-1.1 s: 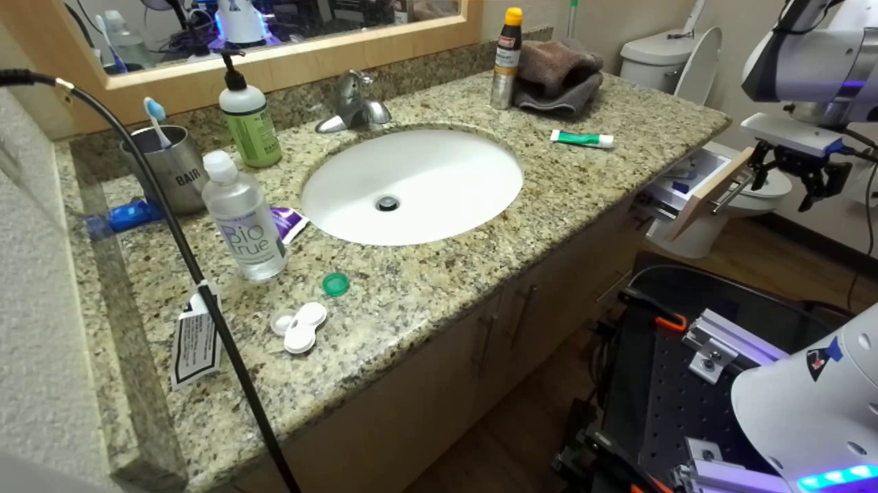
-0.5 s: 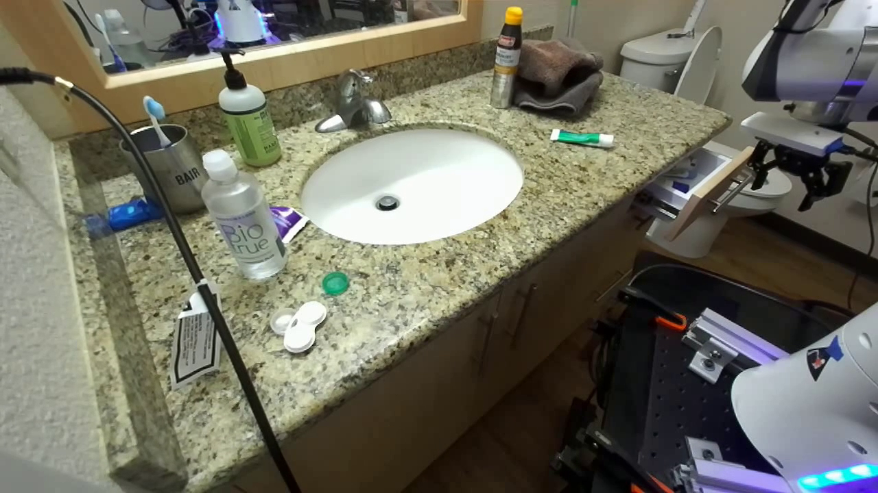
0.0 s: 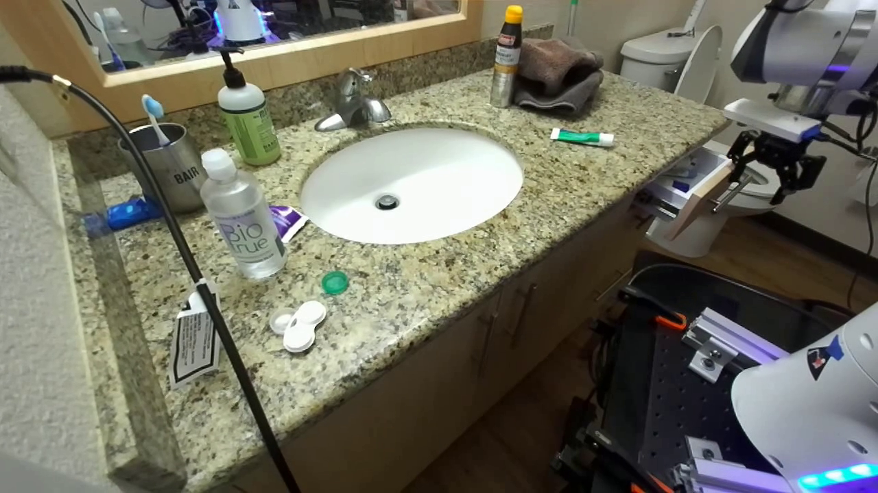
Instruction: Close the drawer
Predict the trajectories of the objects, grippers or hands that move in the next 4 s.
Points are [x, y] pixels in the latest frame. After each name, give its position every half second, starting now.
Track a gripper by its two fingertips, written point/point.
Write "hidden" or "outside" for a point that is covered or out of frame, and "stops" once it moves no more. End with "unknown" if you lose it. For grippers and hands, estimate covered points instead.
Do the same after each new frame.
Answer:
wooden drawer: [678, 185] [671, 184] [667, 183] [664, 183] [656, 180] [651, 179] [649, 178] [646, 177] [641, 175]
gripper: [776, 203]/[736, 183] [761, 175]/[723, 153] [761, 179]/[725, 157] [749, 199]/[719, 178] [721, 201]/[696, 179] [718, 203]/[695, 182] [772, 202]/[744, 180] [737, 215]/[716, 192] [691, 214]/[683, 189]

